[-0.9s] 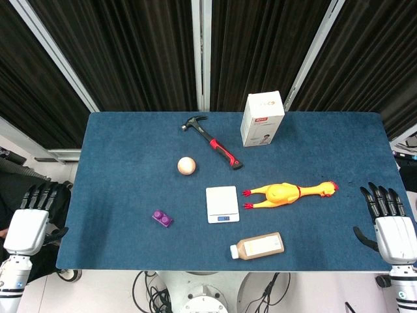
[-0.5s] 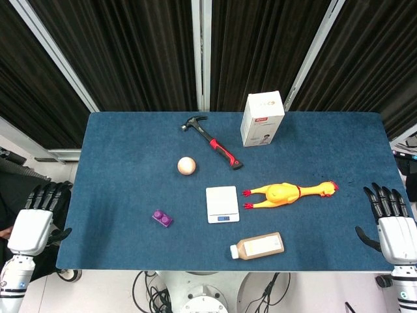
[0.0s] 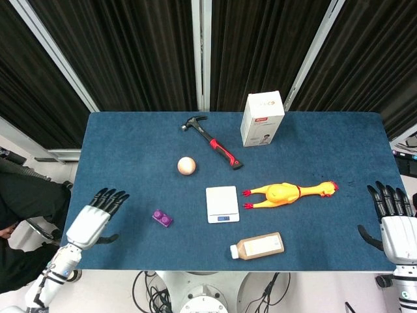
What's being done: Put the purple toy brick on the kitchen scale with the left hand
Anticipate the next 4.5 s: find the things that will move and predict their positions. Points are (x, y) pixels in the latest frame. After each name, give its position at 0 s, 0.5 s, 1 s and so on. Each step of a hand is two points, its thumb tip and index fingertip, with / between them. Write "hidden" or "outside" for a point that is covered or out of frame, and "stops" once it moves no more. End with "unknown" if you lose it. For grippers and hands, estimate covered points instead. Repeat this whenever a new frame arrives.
purple toy brick: (162, 218) (162, 218) (162, 219) (161, 222) (174, 212) (201, 207) (221, 203) (225, 201) stops
left robot hand: (118, 235)/(129, 195) (150, 238)/(167, 203) (155, 232)/(168, 210) (159, 230)/(167, 215) (174, 220)/(181, 204) (200, 215)/(208, 199) (222, 212)/(228, 197) (216, 207)/(232, 180) (139, 217)/(146, 181) (83, 226)/(81, 185)
right robot hand: (359, 226)/(368, 186) (364, 227)/(375, 187) (366, 227)/(377, 187) (368, 227)/(378, 188) (369, 227)/(381, 188) (377, 228)/(391, 190) (383, 228)/(399, 189) (384, 227)/(401, 188) (373, 228)/(381, 189) (365, 229)/(367, 190)

